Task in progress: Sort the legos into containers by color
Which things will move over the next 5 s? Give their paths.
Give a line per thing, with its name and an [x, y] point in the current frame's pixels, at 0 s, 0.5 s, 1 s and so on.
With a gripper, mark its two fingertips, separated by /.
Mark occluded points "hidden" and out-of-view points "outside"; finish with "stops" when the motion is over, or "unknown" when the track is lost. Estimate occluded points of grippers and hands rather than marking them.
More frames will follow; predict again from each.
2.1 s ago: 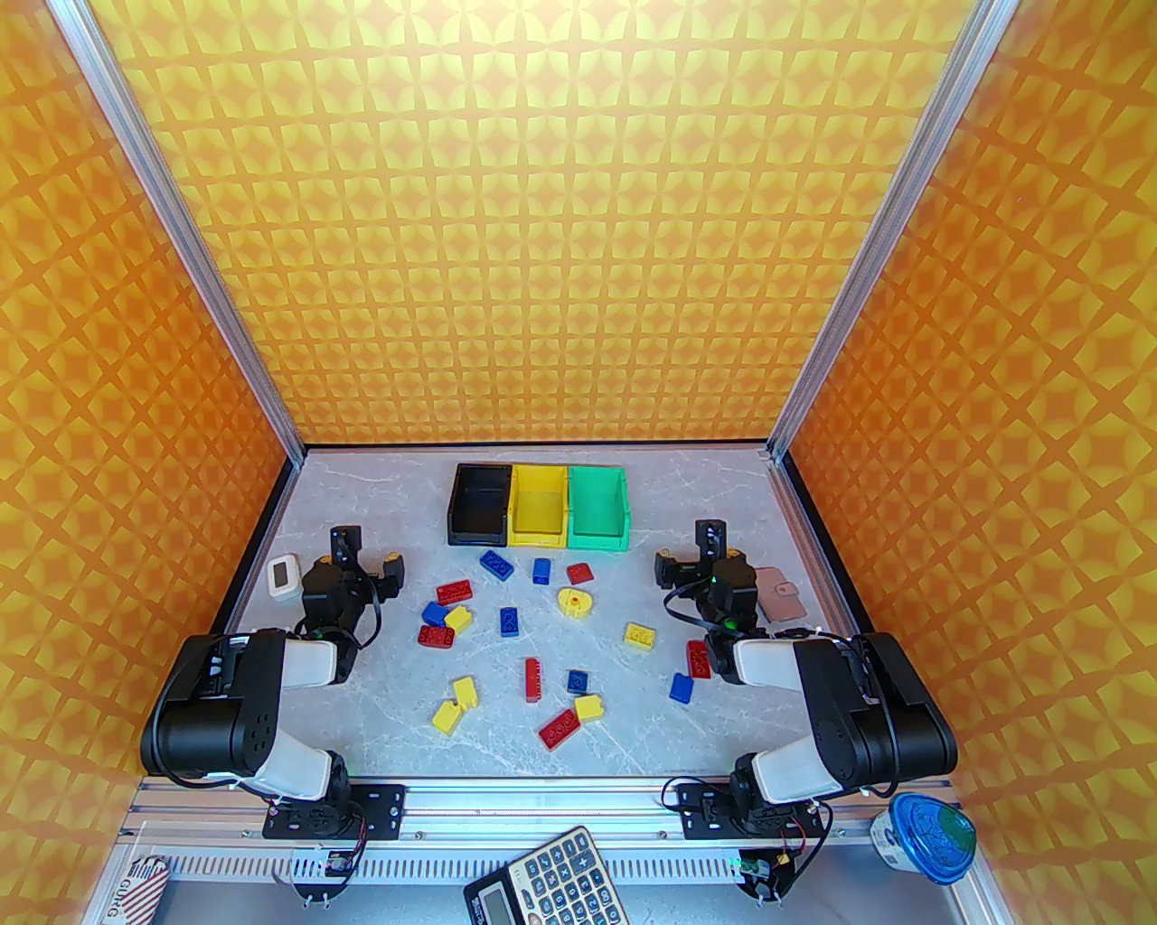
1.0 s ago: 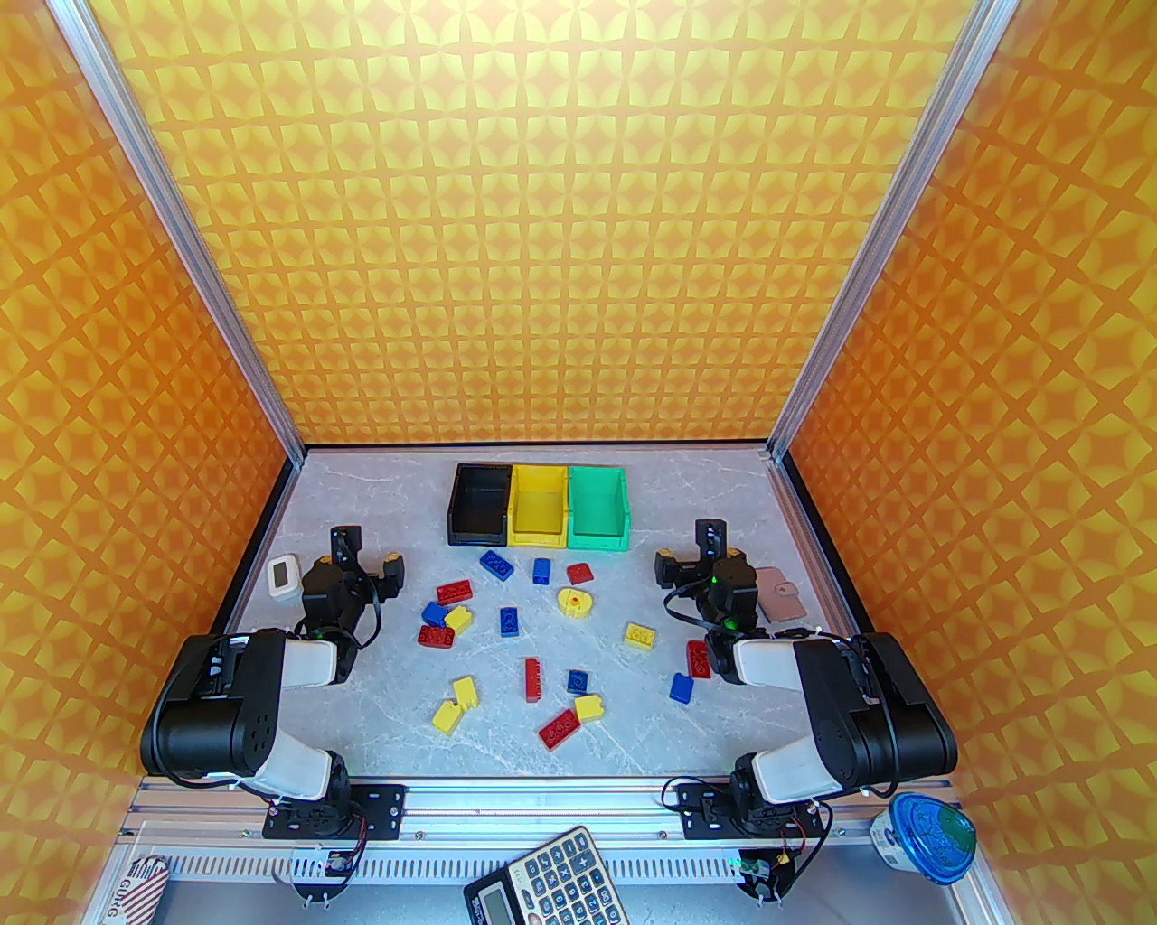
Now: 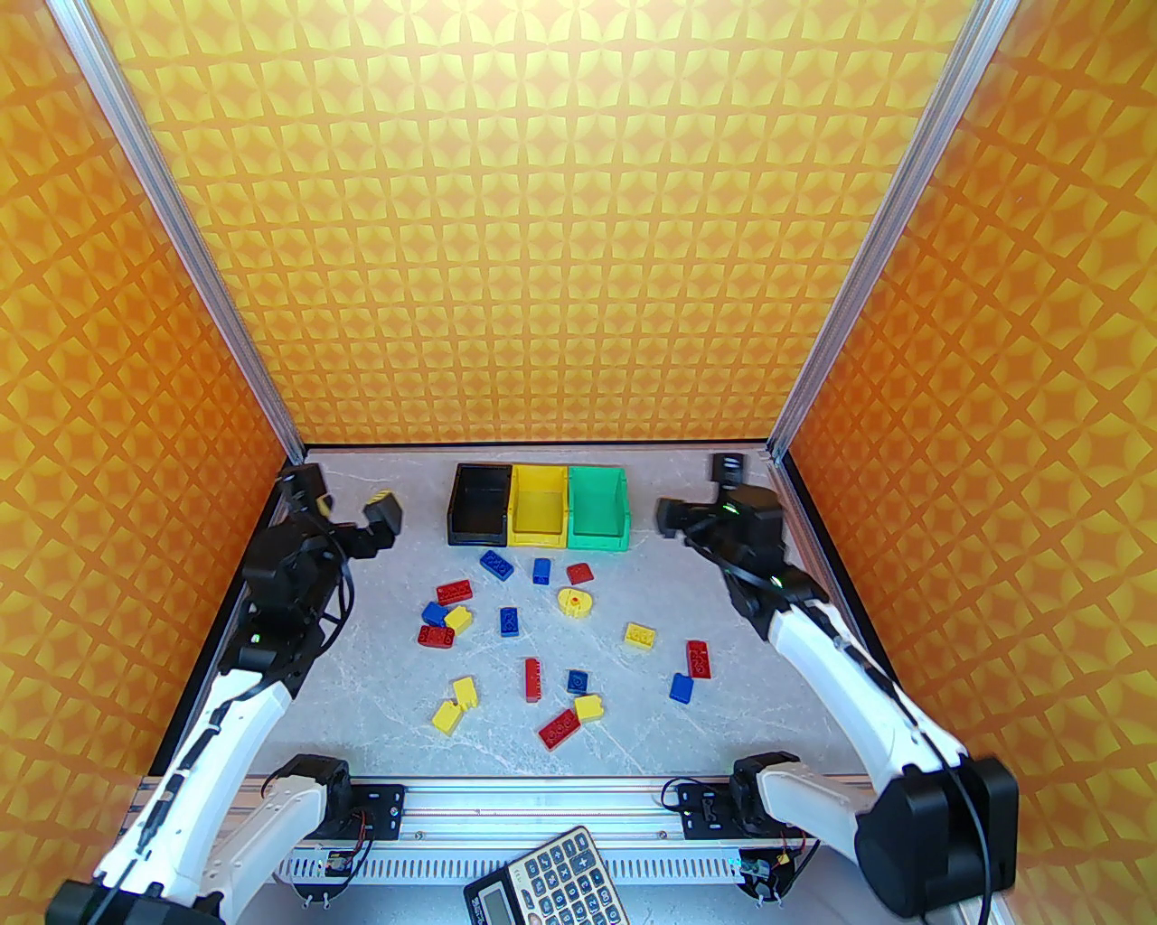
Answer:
yellow rectangular lego brick: [640, 636] [640, 636] [640, 636] hidden hidden hidden hidden hidden hidden [475, 504] [475, 504]
left gripper: [318, 500]/[381, 495] [368, 515]/[421, 509] [418, 529]/[460, 524] [441, 537]/[479, 533] [441, 541]/[479, 537] [431, 549]/[468, 544] [416, 560]/[454, 555] [418, 577]/[454, 572] [420, 595]/[454, 589] [440, 604]/[473, 599] [484, 606]/[516, 604]
right gripper: [662, 504]/[718, 508] [644, 551]/[691, 556] [626, 599]/[664, 604] [622, 622]/[650, 628] [599, 575]/[624, 581] [541, 517]/[567, 522] [474, 475]/[499, 479] [495, 495]/[522, 497] [517, 514]/[545, 515] [541, 534]/[570, 534] [575, 541]/[604, 541]

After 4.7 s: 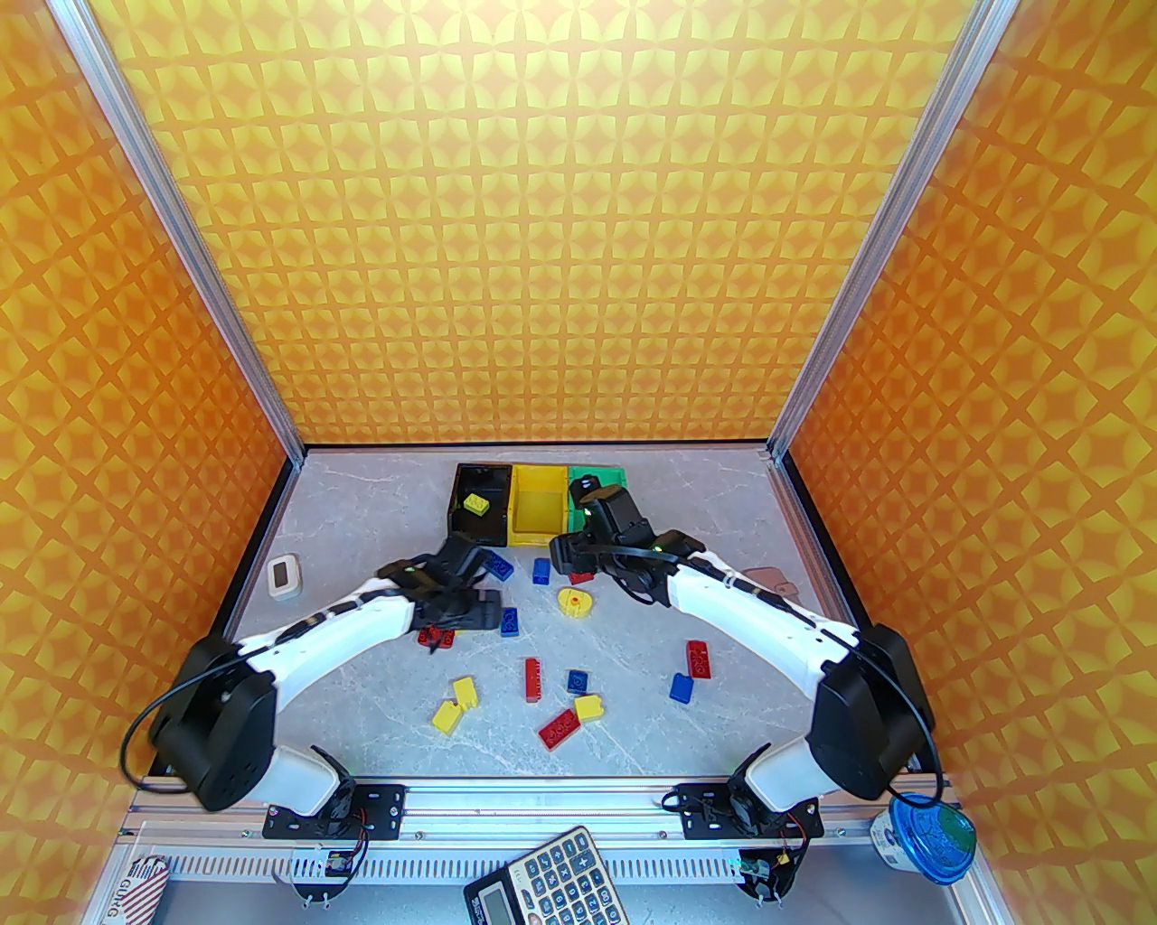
blue rectangular lego brick: [508, 622] hidden [508, 622] hidden hidden hidden [535, 499] [535, 499] [535, 499] [530, 501] [523, 506]
left gripper: [463, 602]/[495, 598] [501, 609]/[532, 609] [501, 612]/[532, 610] [508, 574]/[534, 573] [514, 537]/[537, 536] [521, 503]/[542, 503] [527, 480]/[553, 478] [510, 484]/[536, 482] [498, 496]/[522, 494] [494, 510]/[515, 508] [487, 515]/[510, 513]
right gripper: [555, 544]/[584, 544] [590, 538]/[619, 538] [596, 541]/[625, 541] [609, 548]/[639, 548] [621, 555]/[653, 555] [632, 562]/[664, 562] [636, 568]/[668, 568] stops

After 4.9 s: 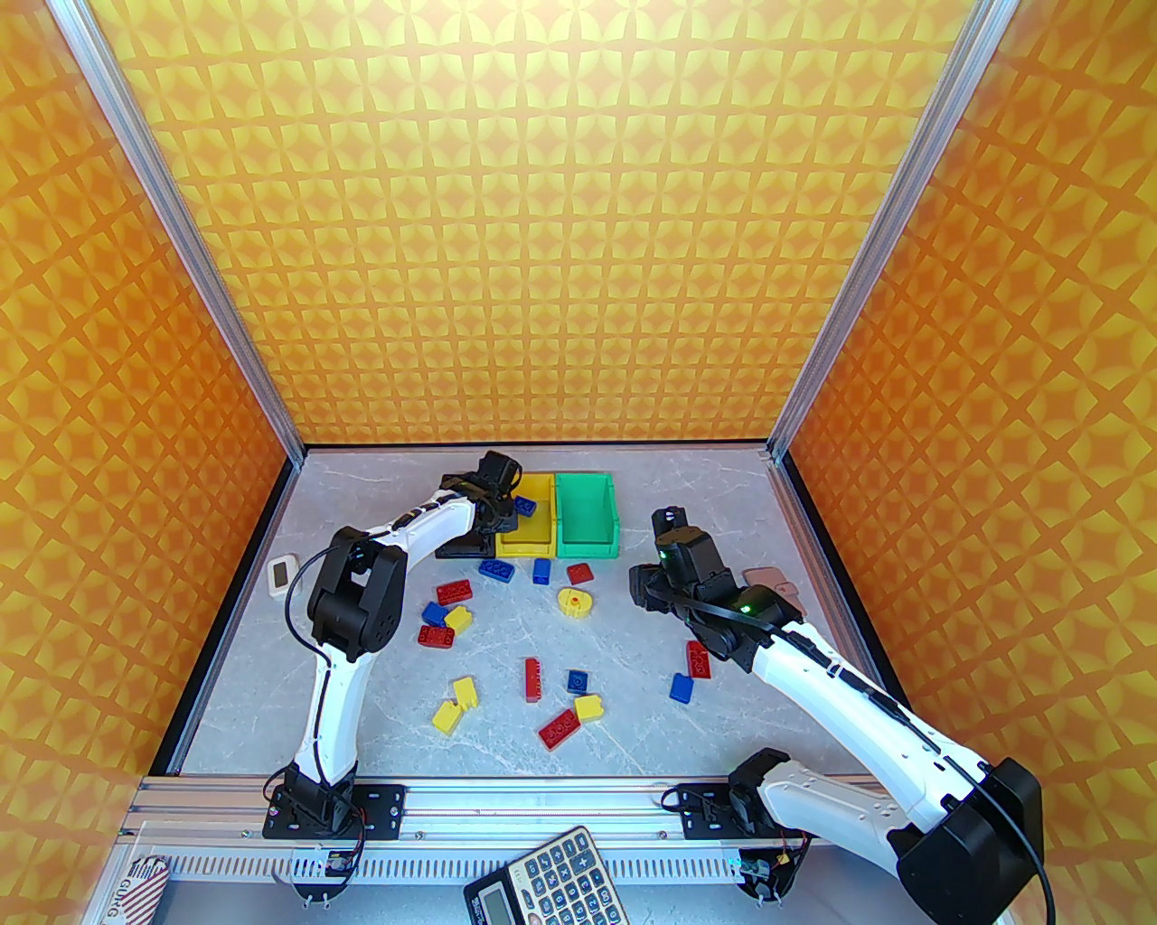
long red lego brick: [698, 659] [698, 659] [698, 659] [698, 659] hidden hidden hidden hidden hidden [586, 508] [589, 511]
left gripper: [488, 517]/[510, 515] [486, 510]/[512, 508] [475, 512]/[505, 509] [465, 521]/[496, 517] [461, 531]/[492, 528] [457, 542]/[488, 538] [457, 543]/[488, 540] [456, 542]/[486, 538] [452, 542]/[482, 538] [461, 557]/[492, 554] [513, 585]/[546, 584]
right gripper: [634, 571]/[667, 571] [623, 577]/[655, 577] [600, 596]/[631, 595] [597, 618]/[626, 617] [633, 631]/[664, 634] [669, 645]/[701, 650] [665, 636]/[694, 641] [636, 574]/[663, 579] [595, 508]/[621, 512] [581, 508]/[609, 511] [620, 533]/[648, 536]

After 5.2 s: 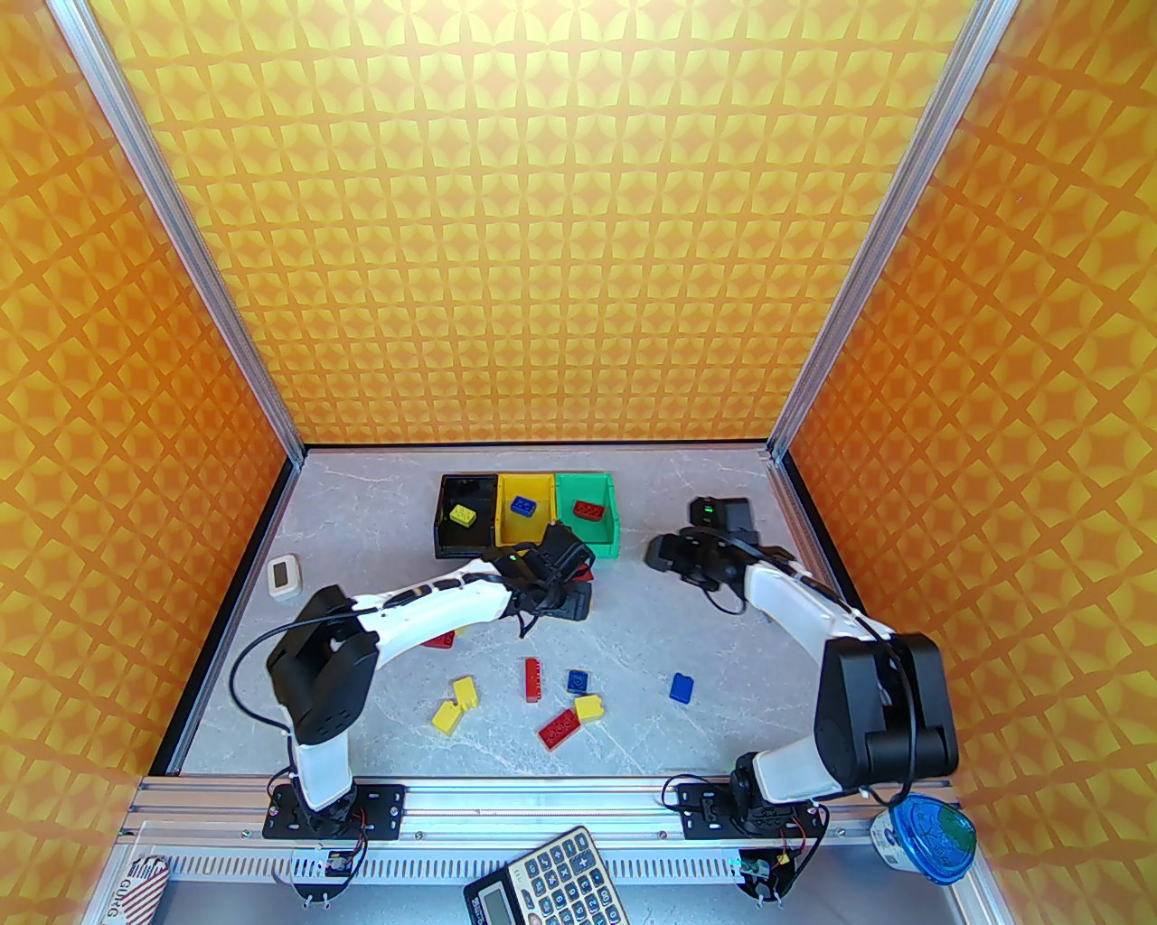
round yellow lego piece: hidden [575, 602] hidden hidden hidden hidden [465, 518] [465, 530] stops
left gripper: [553, 593]/[586, 594] [570, 589]/[606, 595] [571, 595]/[607, 600] [568, 596]/[596, 603] [555, 580]/[582, 587] [503, 528]/[530, 531] [453, 502]/[483, 502] [451, 489]/[486, 488] [445, 527]/[482, 525] [451, 545]/[487, 542] [452, 547]/[488, 544]
right gripper: [651, 544]/[678, 547] [660, 546]/[687, 549] [662, 548]/[689, 551] [662, 549]/[689, 553] [664, 551]/[691, 554] [667, 555]/[694, 559] [673, 558]/[701, 562] [674, 565]/[705, 568] [616, 605]/[647, 605] [568, 662]/[597, 661] [556, 673]/[586, 672]

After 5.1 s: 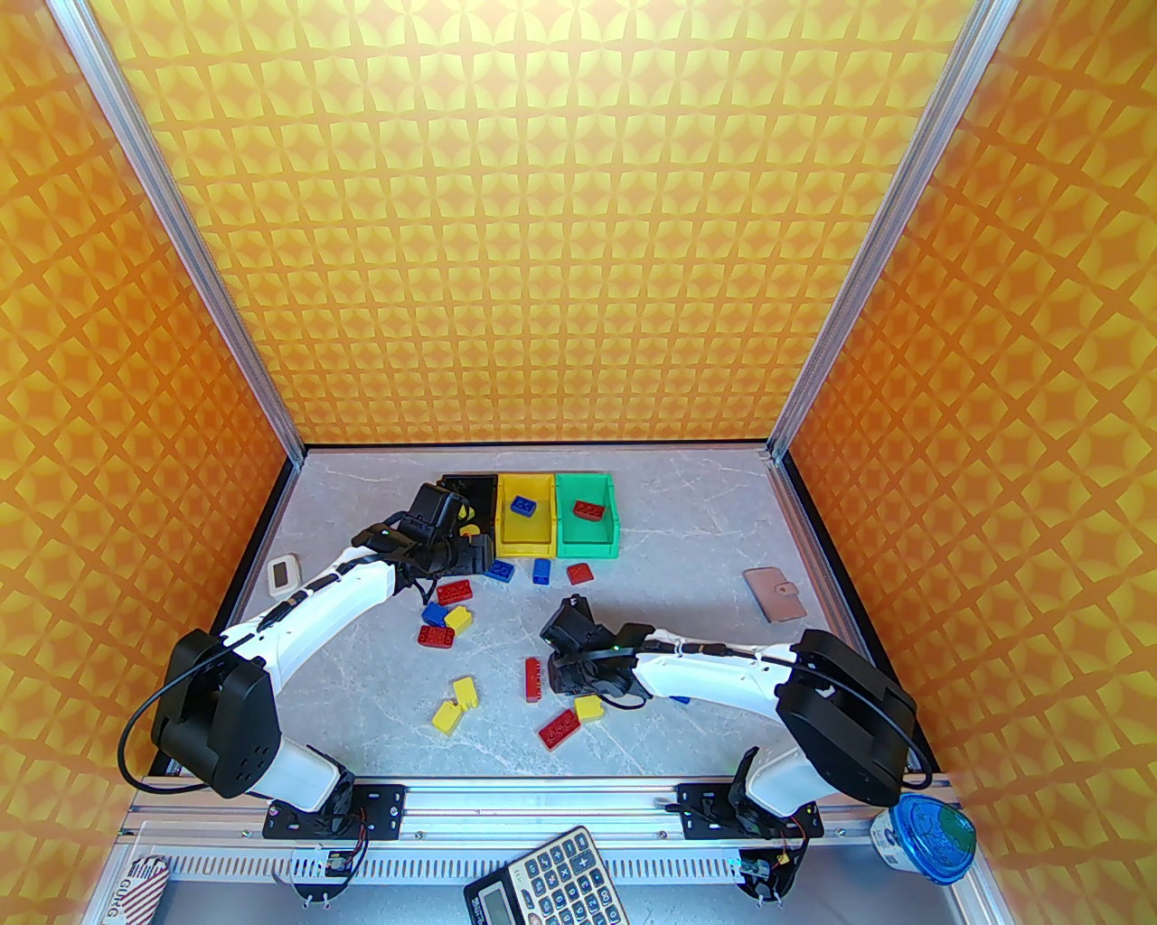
small blue lego brick: [434, 614] [434, 614] [434, 614] [434, 614] [434, 614] [434, 614] [434, 614] [438, 615] [448, 618] [457, 621] [459, 622]
small yellow lego brick: [459, 620] [459, 620] [459, 620] [459, 620] [459, 620] [459, 620] [459, 620] [465, 626] [478, 643] [491, 660] [494, 663]
left gripper: [452, 547]/[488, 544] [452, 547]/[488, 544] [456, 549]/[492, 546] [452, 558]/[488, 555] [448, 558]/[485, 555] [437, 580]/[472, 577] [434, 593]/[468, 590] [437, 598]/[471, 594] [440, 598]/[472, 593] stops
right gripper: [555, 674]/[586, 672] [562, 677]/[584, 677] [537, 575]/[559, 575] [515, 495]/[539, 493] [515, 502]/[544, 500] [546, 525]/[575, 522] [561, 539]/[590, 536] [565, 544]/[594, 541] stops

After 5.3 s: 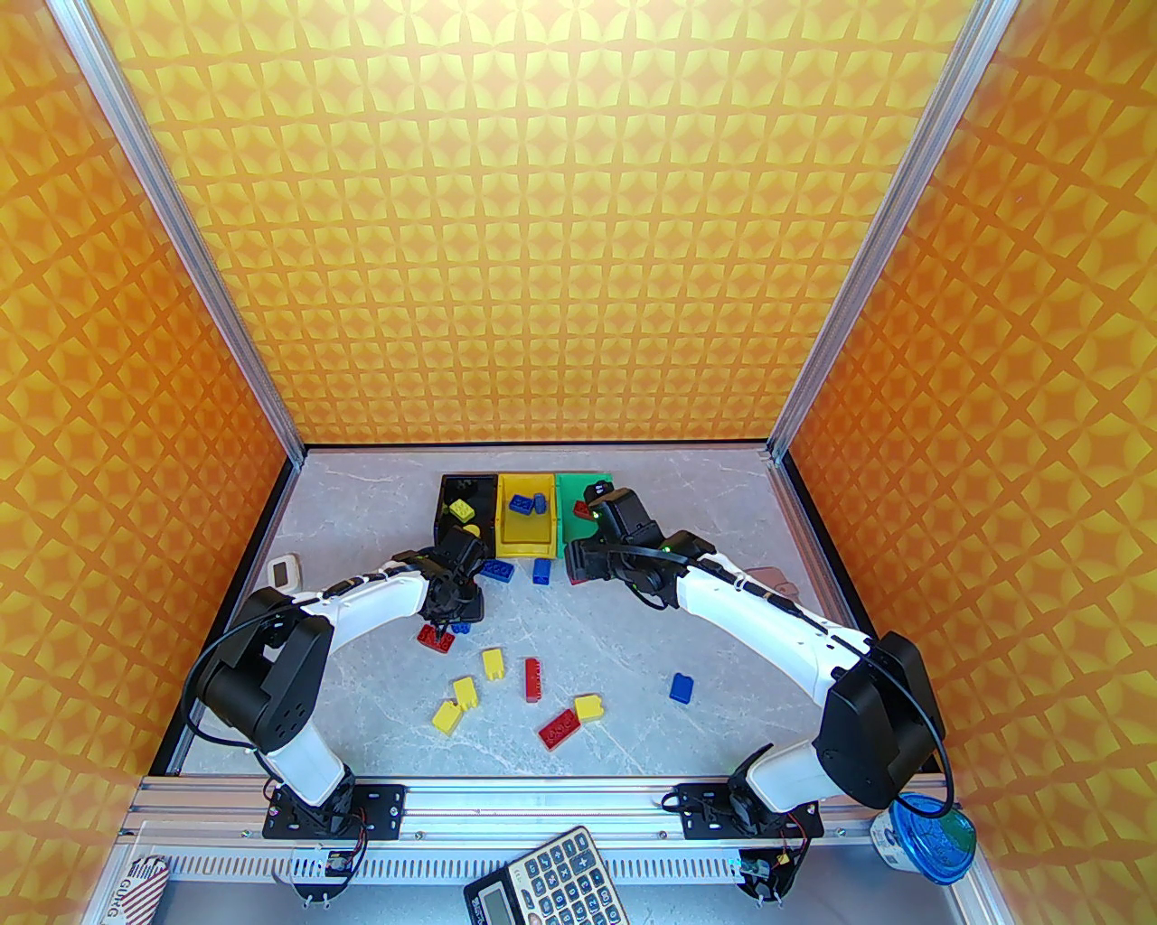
small blue lego brick: [459, 622] [488, 576] [523, 511] [532, 507] [535, 518] stops
narrow red lego brick: [533, 679] [533, 679] [533, 679] [533, 679] [533, 679] hidden hidden hidden hidden hidden [582, 529]
left gripper: [446, 609]/[475, 605] [475, 567]/[500, 565] [510, 503]/[535, 500] [504, 493]/[537, 490] [479, 519]/[511, 515] [475, 524]/[508, 521] [473, 530]/[506, 526] [469, 533]/[501, 529] [465, 540]/[497, 537] [457, 556]/[490, 553] [452, 567]/[485, 564]
right gripper: [569, 549]/[598, 546] [579, 556]/[608, 552] [590, 563]/[621, 559] [593, 578]/[624, 574] [546, 630]/[575, 624] [520, 675]/[549, 667] [520, 681]/[545, 675] [564, 620]/[586, 616] [588, 556]/[608, 552] [579, 506]/[603, 502] [569, 488]/[597, 484]

